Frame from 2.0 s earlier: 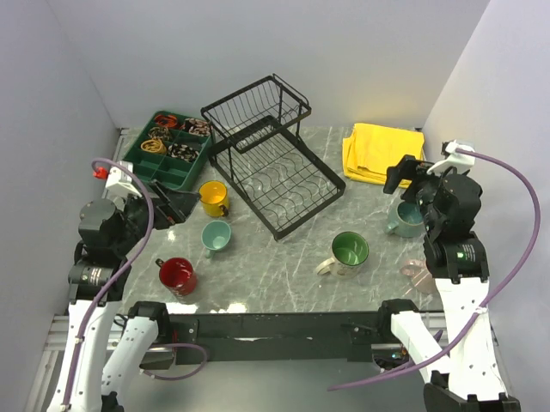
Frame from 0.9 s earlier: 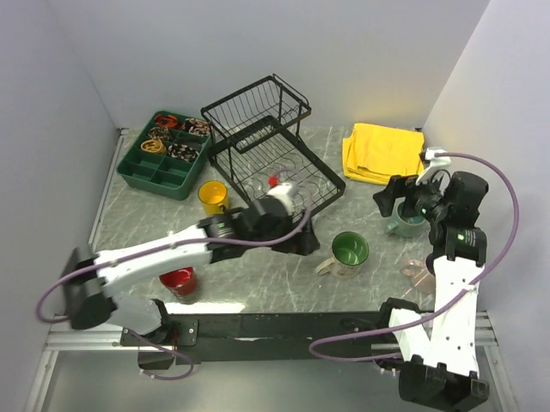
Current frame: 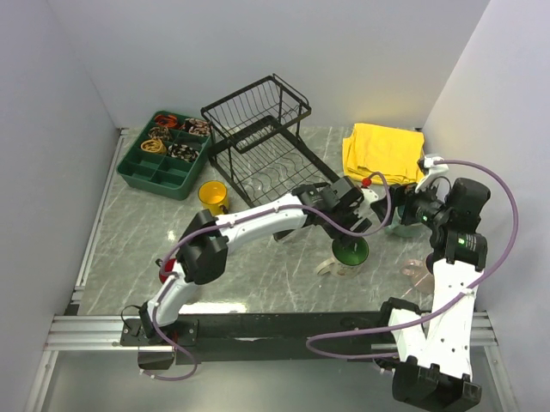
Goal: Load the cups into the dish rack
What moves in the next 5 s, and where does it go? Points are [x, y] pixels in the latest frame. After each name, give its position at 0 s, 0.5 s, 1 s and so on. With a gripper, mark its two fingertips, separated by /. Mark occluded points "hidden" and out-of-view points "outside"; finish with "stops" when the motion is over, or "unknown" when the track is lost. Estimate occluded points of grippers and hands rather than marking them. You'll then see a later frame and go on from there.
floral mug with green interior: [346, 255] [346, 255] [344, 256] [323, 235] [307, 185] [305, 153] [313, 143] [320, 139] [327, 141] [328, 147] [320, 156]
robot's left gripper: [336, 229]/[350, 247] [341, 231]/[347, 244] [343, 240]/[343, 240] [314, 223]/[314, 224] [290, 178]/[291, 178] [281, 151]/[281, 151] [292, 143]/[292, 143] [301, 142]/[302, 141] [307, 139]/[308, 139] [287, 148]/[294, 141] [224, 185]/[239, 180]
robot's right gripper: [371, 204]/[399, 196] [372, 205]/[399, 198] [371, 207]/[398, 200] [372, 204]/[400, 192] [353, 216]/[370, 200] [326, 215]/[327, 203] [321, 176]/[317, 176] [320, 166]/[316, 170] [320, 167]/[319, 168] [332, 169]/[331, 170] [329, 170]/[329, 171]

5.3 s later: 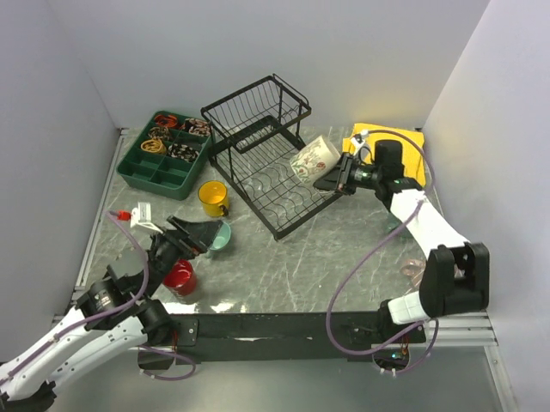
floral mug with green interior: [315, 162] [303, 154] [293, 150] [288, 150] [286, 151] [286, 151] [286, 151] [286, 146] [285, 144] stops
robot's left gripper: [203, 226]/[220, 220] [187, 237]/[203, 228] [183, 238]/[199, 227] [181, 238]/[198, 227] [181, 238]/[198, 227] [181, 238]/[197, 227] [179, 238]/[195, 227] [179, 238]/[195, 227] [182, 239]/[198, 228] stops
robot's right gripper: [314, 183]/[317, 184] [303, 175]/[307, 175] [296, 171]/[300, 170] [293, 167]/[297, 166] [292, 164]/[300, 161] [288, 157]/[309, 145] [293, 177]/[294, 176] [291, 165]/[292, 165] [294, 159]/[295, 157] [301, 154]/[305, 152] [303, 166]/[308, 165]

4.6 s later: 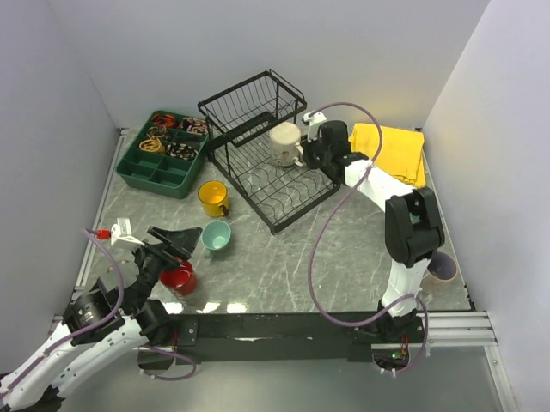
yellow mug: [214, 198] [214, 198] [214, 198] [214, 198] [214, 198] [214, 198] [214, 198] [213, 196] [210, 187] [242, 196] [276, 175]
robot's left gripper: [183, 238]/[199, 227] [185, 237]/[202, 226] [188, 236]/[206, 226] [198, 229]/[222, 218] [185, 205]/[207, 187] [190, 210]/[210, 195] [195, 204]/[208, 197] [199, 200]/[201, 199] [191, 189]/[193, 188] [226, 191]/[227, 191] [263, 168]/[264, 168]
robot's right gripper: [303, 158]/[307, 156] [302, 164]/[306, 163] [294, 153]/[299, 152] [308, 165]/[316, 161] [331, 203]/[342, 187] [336, 217]/[349, 199] [335, 219]/[347, 201] [337, 221]/[348, 202] [338, 215]/[348, 194] [319, 218]/[325, 197] [301, 211]/[300, 200]

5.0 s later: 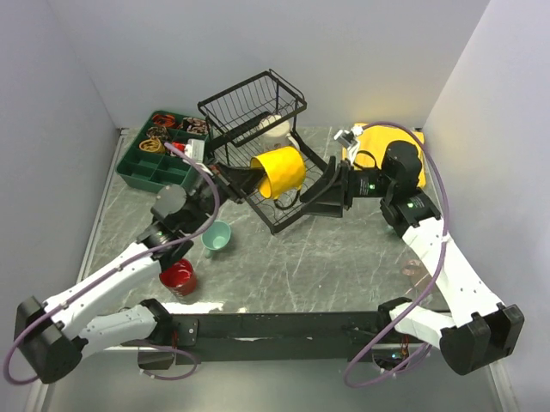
floral mug with green interior: [278, 137] [278, 137] [278, 137] [278, 137] [278, 137] [278, 137] [278, 137] [276, 136] [273, 133] [269, 131] [268, 131]
yellow mug: [278, 173] [294, 161] [297, 155] [307, 151] [308, 149] [309, 152] [300, 160] [296, 158] [294, 156] [291, 152] [289, 152]
robot's left gripper: [265, 167]/[266, 167] [281, 158]/[283, 158] [287, 153]/[288, 153] [272, 162]/[286, 164] [216, 201]/[234, 204] [197, 226]/[216, 223] [192, 232]/[211, 227] stops
robot's right gripper: [301, 209]/[299, 198] [297, 183]/[292, 185] [296, 183]/[296, 184] [308, 177]/[307, 178] [306, 170]/[307, 172] [309, 172]/[311, 173] [301, 178]/[304, 179] [300, 175]/[303, 174] [300, 172]/[303, 171] [297, 168]/[300, 167] [293, 165]/[302, 162]

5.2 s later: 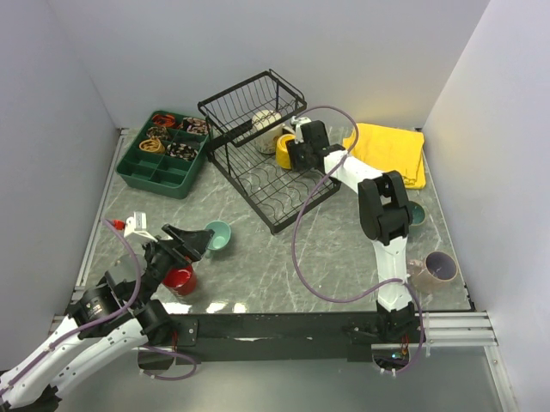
red mug: [177, 276] [177, 276] [177, 276] [177, 276] [177, 276] [177, 276] [177, 276] [176, 275] [172, 269] [177, 242] [193, 211]
robot's left gripper: [193, 237]/[212, 230] [197, 242]/[220, 233] [188, 235]/[215, 223] [194, 241]/[215, 232] [178, 230]/[202, 213] [177, 266]/[192, 238] [179, 269]/[192, 248] [178, 269]/[188, 255] [181, 261]/[182, 259] [180, 236]/[182, 234] [205, 214]/[207, 215]
robot's right gripper: [291, 166]/[303, 162] [293, 161]/[308, 154] [310, 193]/[321, 176] [332, 223]/[345, 198] [336, 231]/[349, 206] [337, 231]/[351, 206] [338, 231]/[352, 205] [338, 230]/[353, 205] [338, 230]/[353, 205] [338, 230]/[353, 205] [335, 229]/[348, 209]

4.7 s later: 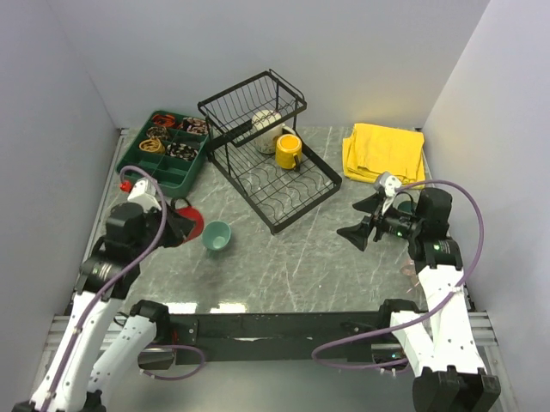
red mug: [184, 222] [200, 201] [215, 194] [243, 186] [265, 177] [272, 173] [277, 175] [297, 166] [306, 161] [309, 160] [313, 161]
robot's left gripper: [192, 223]/[195, 222] [211, 213]/[212, 214] [221, 211]/[223, 214] [247, 202]/[248, 205] [268, 191]/[269, 194] [275, 188]/[276, 190] [280, 187]/[280, 193] [265, 179]/[276, 206] [231, 189]/[256, 224] [197, 207]/[224, 225] [188, 219]/[211, 229]
robot's right gripper: [337, 229]/[352, 206] [336, 228]/[346, 208] [330, 233]/[336, 210] [298, 221]/[295, 208] [278, 193]/[275, 204] [276, 197]/[274, 202] [281, 201]/[280, 203] [296, 187]/[296, 190] [302, 182]/[301, 184] [306, 176]/[307, 178] [312, 181]/[315, 183]

